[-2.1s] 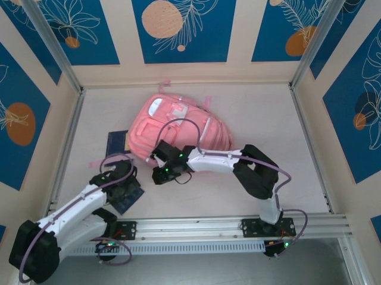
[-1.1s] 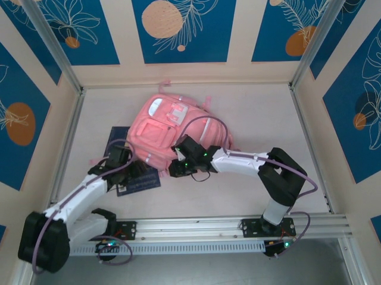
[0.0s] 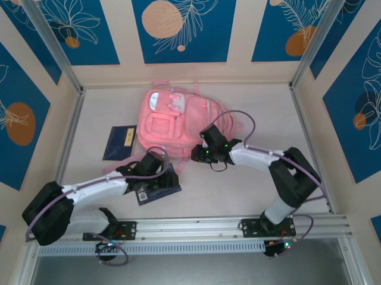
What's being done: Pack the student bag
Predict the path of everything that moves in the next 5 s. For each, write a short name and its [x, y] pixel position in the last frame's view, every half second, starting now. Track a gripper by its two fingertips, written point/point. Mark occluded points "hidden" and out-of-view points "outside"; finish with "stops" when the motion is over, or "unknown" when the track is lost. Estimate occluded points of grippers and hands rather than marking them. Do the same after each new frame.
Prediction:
navy book with barcode: [156, 185] [156, 185] [160, 185] [163, 186] [167, 187] [167, 187] [163, 189] [161, 189] [160, 190] [164, 189] [171, 177]
robot's left gripper: [165, 184]/[176, 182] [147, 190]/[159, 186] [146, 200]/[158, 195] [143, 191]/[156, 186] [157, 174]/[170, 171] [146, 186]/[158, 182] [147, 193]/[156, 189] [146, 193]/[155, 189] [146, 193]/[155, 189] [144, 192]/[157, 187] [149, 181]/[162, 178]
robot's right gripper: [193, 156]/[197, 157] [171, 166]/[177, 165] [154, 164]/[161, 162] [166, 171]/[172, 169] [176, 183]/[182, 181] [179, 182]/[186, 181] [171, 186]/[177, 185] [168, 187]/[173, 188] [160, 189]/[167, 191] [171, 186]/[172, 186] [181, 175]/[182, 176]

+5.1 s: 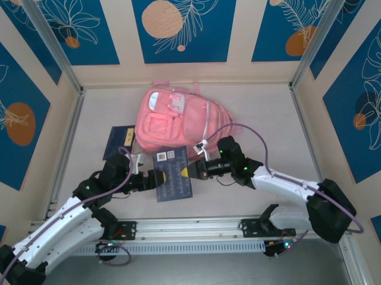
navy book with barcode: [173, 174] [176, 173] [172, 164] [168, 153] [163, 143] [162, 137] [186, 138] [227, 141] [245, 149] [245, 151] [248, 146]
robot's left gripper: [153, 181]/[165, 178] [172, 172]/[174, 172] [169, 163]/[169, 163] [156, 141]/[156, 141] [157, 138]/[157, 138] [157, 138]/[157, 138] [159, 145]/[163, 141] [184, 130]/[198, 131] [207, 118]/[217, 120] [212, 125]/[214, 125] [209, 125]/[209, 125]
robot's right gripper: [182, 174]/[183, 174] [186, 173]/[186, 173] [189, 168]/[192, 168] [185, 156]/[187, 159] [169, 144]/[169, 145] [171, 145]/[172, 146] [188, 146]/[188, 146] [236, 152]/[237, 153] [246, 154]/[247, 154] [247, 156]/[248, 157] [250, 151]/[252, 152]

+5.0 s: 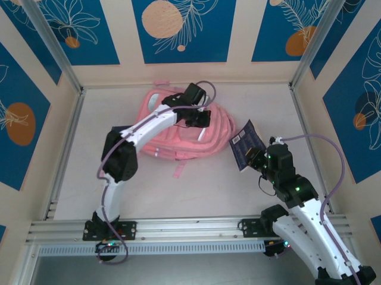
pink backpack: [183, 124] [183, 135] [184, 138] [184, 138] [184, 138] [187, 141] stops
navy book with barcode: [248, 146] [238, 147] [223, 149] [223, 149] [223, 149] [208, 159] [199, 153] [191, 144] [179, 133] [176, 131] hidden
robot's left gripper: [208, 125]/[208, 125] [197, 132]/[197, 132] [198, 141]/[208, 147] [211, 146]/[221, 155] [213, 146]/[213, 146] [188, 120]/[188, 120] [188, 121]/[188, 122] [189, 124]/[189, 124] [192, 124]/[192, 124] [191, 120]/[191, 120] [195, 128]/[196, 128]
robot's right gripper: [250, 151]/[252, 152] [240, 151]/[241, 151] [225, 151]/[226, 153] [225, 150]/[225, 151] [225, 151]/[225, 152] [215, 166]/[215, 167] [209, 155]/[209, 156] [197, 150]/[198, 151] [178, 127]/[179, 128] [176, 120]/[183, 130] [204, 140]/[211, 146]

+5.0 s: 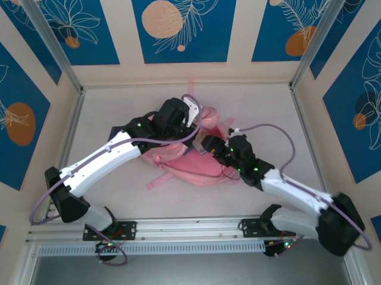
pink backpack: [186, 142] [182, 135] [182, 129] stops
navy book with yellow label: [120, 143] [120, 143] [120, 143] [118, 144] [118, 144] [118, 145] [118, 147] [120, 153] [123, 157] [129, 164] [143, 174]
robot's left gripper: [195, 128]/[195, 128] [214, 139]/[214, 139] [201, 125]/[212, 129] [119, 126]/[133, 119] [118, 147]/[127, 137] [119, 156]/[126, 146] [122, 161]/[127, 153] [116, 155]/[116, 155] [117, 155]/[117, 155] [122, 162]/[122, 162] [141, 176]/[141, 176]
robot's right gripper: [203, 140]/[210, 146] [234, 149]/[243, 158] [235, 150]/[245, 158] [228, 153]/[237, 160] [223, 152]/[232, 158] [221, 153]/[229, 159] [220, 157]/[229, 162] [219, 158]/[228, 163] [219, 155]/[229, 159] [221, 155]/[231, 159] [219, 157]/[228, 161]

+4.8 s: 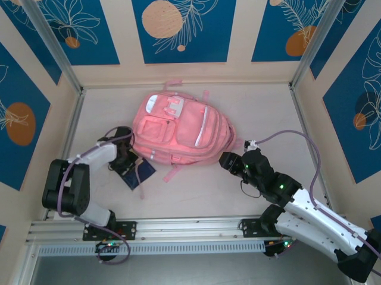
navy book with yellow label: [133, 168] [153, 180] [163, 186] [163, 186] [163, 186] [162, 185] [161, 184] [162, 176] [163, 161] [165, 158] [164, 157]
robot's left gripper: [131, 172]/[131, 172] [157, 185]/[157, 185] [160, 189]/[165, 188] [149, 196]/[155, 195] [151, 199]/[157, 198] [153, 198]/[157, 197] [148, 195]/[153, 193] [131, 184]/[144, 180] [131, 168]/[144, 161] [149, 157]/[151, 155] [149, 153]/[149, 153]
robot's right gripper: [222, 155]/[231, 159] [212, 162]/[221, 164] [194, 171]/[205, 170] [177, 173]/[187, 169] [172, 177]/[181, 172] [168, 179]/[174, 176] [167, 180]/[169, 179] [168, 171]/[170, 172] [171, 158]/[172, 159] [174, 155]/[174, 156] [178, 152]/[185, 155]

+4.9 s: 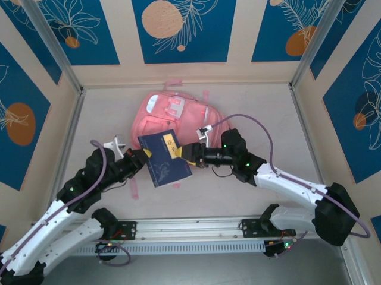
navy book with yellow label: [165, 158] [161, 152] [158, 146] [154, 141] [154, 140] [153, 141] [151, 141] [152, 140] [153, 141] [159, 140] [169, 137]
robot's left gripper: [149, 153]/[149, 153] [150, 152]/[150, 152] [141, 145]/[141, 145] [140, 142]/[140, 141] [140, 142]/[140, 142] [141, 141]/[141, 141] [140, 141]/[140, 141] [137, 141]/[138, 141] [138, 142]/[138, 142] [139, 150]/[140, 144] [147, 159]/[154, 152]
robot's right gripper: [176, 153]/[181, 156] [181, 152]/[191, 157] [184, 153]/[192, 162] [169, 150]/[177, 163] [167, 143]/[174, 157] [158, 149]/[166, 162] [148, 154]/[156, 167] [152, 158]/[159, 171] [159, 142]/[164, 152] [167, 141]/[168, 142] [191, 143]/[191, 143]

